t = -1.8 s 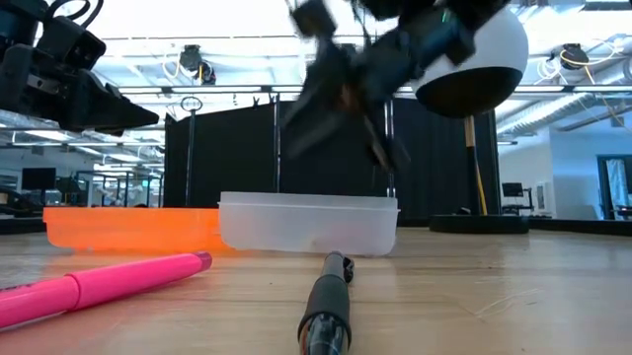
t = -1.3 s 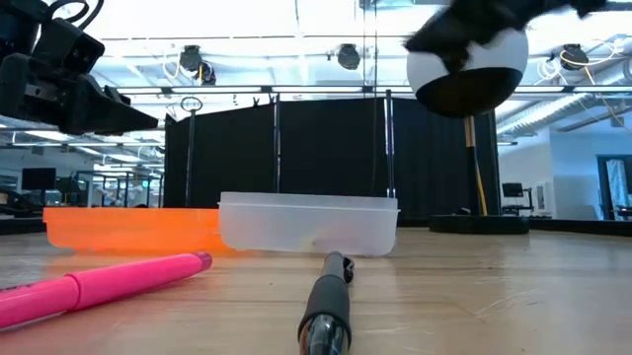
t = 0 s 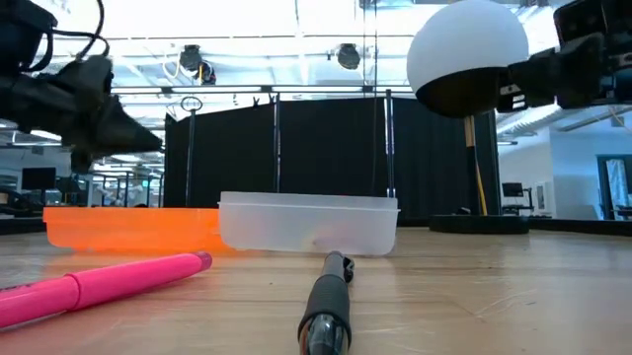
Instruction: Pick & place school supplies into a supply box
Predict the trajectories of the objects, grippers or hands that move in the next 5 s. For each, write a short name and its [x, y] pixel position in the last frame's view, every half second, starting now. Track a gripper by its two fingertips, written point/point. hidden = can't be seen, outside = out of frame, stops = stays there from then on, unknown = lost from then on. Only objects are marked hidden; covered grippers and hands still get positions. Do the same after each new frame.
pink marker: [95, 287] [95, 287] [95, 287] [95, 287] [95, 287] [95, 287] [96, 274] [245, 79] [302, 156] [296, 224] [302, 229]
robot's left gripper: [162, 146]/[163, 142] [197, 49]/[197, 48] [115, 57]/[115, 57] [52, 44]/[58, 33] outside/[19, 217] outside outside [274, 7]/[281, 1] [301, 159]/[305, 158] [286, 210]/[293, 208] [299, 200]/[318, 193]
robot's right gripper: [517, 77]/[517, 77] [524, 50]/[524, 50] [525, 62]/[525, 62] [524, 60]/[524, 60] [524, 60]/[524, 60] [525, 65]/[525, 65] [528, 82]/[528, 82] [529, 86]/[529, 86] [530, 94]/[530, 94] stops

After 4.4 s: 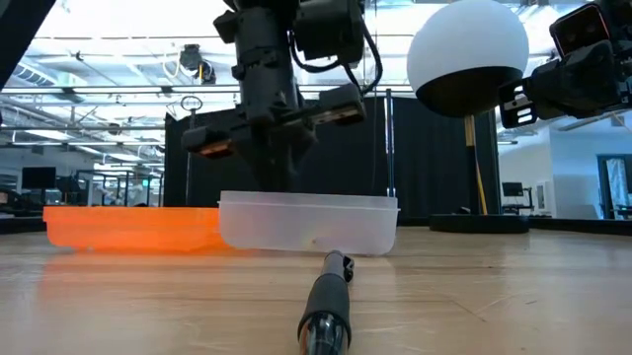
pink marker: [294, 223] [301, 228] [306, 233] stops
robot's left gripper: [283, 210]/[287, 209] [289, 209]/[310, 202] [295, 55]/[296, 52] [240, 7]/[240, 7] [212, 63]/[212, 62] [178, 94]/[178, 94] [170, 109]/[169, 109] [118, 54]/[118, 54] [125, 45]/[119, 44] [126, 47]/[120, 45] [127, 54]/[120, 52]
robot's right gripper: [531, 96]/[531, 96] [531, 96]/[531, 96] [531, 95]/[531, 95] [524, 60]/[524, 60] [509, 60]/[509, 60] [447, 0]/[447, 0] outside outside [175, 20]/[175, 20] [175, 33]/[197, 58] [287, 160]/[332, 182]

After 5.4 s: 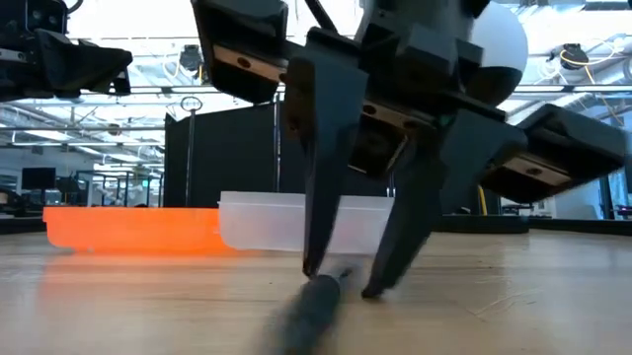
black pen: [315, 307] [451, 298] [557, 280] [541, 278] [465, 238] [374, 189] [300, 165] [295, 231] [298, 244] stops
clear supply box with orange lid: [223, 225] [223, 225] [223, 225] [223, 225] [219, 225] [213, 226] stops
robot's left gripper: [129, 55]/[123, 54] [129, 54]/[122, 52] [129, 54]/[122, 53] [129, 58]/[122, 56] [129, 60]/[122, 59] [130, 63]/[124, 62] [130, 60]/[124, 59] [130, 59]/[124, 58] [131, 52]/[125, 51] [148, 55]/[148, 55] [140, 41]/[140, 40]
robot's right gripper: [305, 261]/[359, 281] [479, 333]/[526, 334] outside outside [534, 272]/[538, 273] [368, 83]/[373, 88] [289, 167]/[292, 169] [270, 201]/[288, 211] [285, 75]/[292, 82] [390, 2]/[390, 3] [487, 51]/[487, 51]

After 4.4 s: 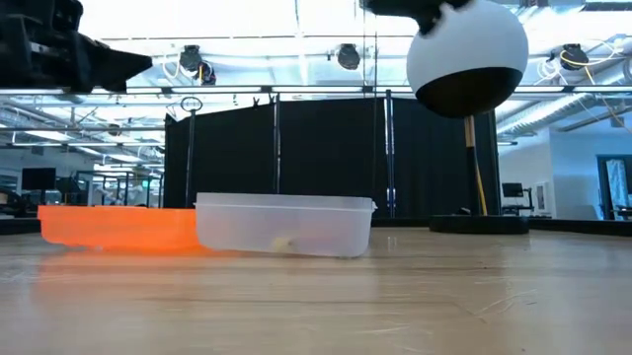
robot's left gripper: [150, 61]/[149, 60] [139, 31]/[138, 31] [156, 92]/[156, 92] [161, 109]/[161, 109] [164, 131]/[164, 131] [164, 103]/[163, 103] stops
robot's right gripper: outside [476, 47]/[476, 47] [480, 70]/[480, 70] [489, 108]/[489, 108] [491, 97]/[491, 97] [489, 86]/[489, 86] [492, 113]/[492, 113] [488, 72]/[488, 72] stops

